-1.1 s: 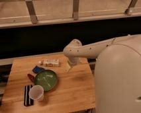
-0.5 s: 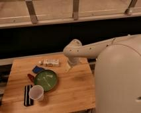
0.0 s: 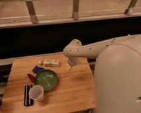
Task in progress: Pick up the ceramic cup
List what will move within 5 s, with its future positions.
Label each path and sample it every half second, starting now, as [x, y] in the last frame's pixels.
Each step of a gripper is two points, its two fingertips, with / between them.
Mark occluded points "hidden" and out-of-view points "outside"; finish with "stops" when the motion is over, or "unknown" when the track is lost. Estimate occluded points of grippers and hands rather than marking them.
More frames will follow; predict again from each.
white cup: [37, 93] [37, 93] [37, 93] [37, 93] [37, 93] [37, 93] [37, 93] [37, 93] [37, 93] [38, 93] [42, 90]
green bowl: [46, 80] [46, 80] [46, 80] [46, 80] [46, 80] [46, 80] [46, 80] [46, 80] [46, 80] [46, 80] [47, 77]
robot's right gripper: [68, 72]/[79, 64] [68, 72]/[79, 64] [68, 72]/[79, 64] [59, 73]/[71, 63] [52, 76]/[64, 64] [51, 78]/[61, 65] [40, 83]/[50, 69] [39, 86]/[49, 72] [39, 90]/[48, 76] [42, 90]/[47, 82] [44, 85]/[45, 84]

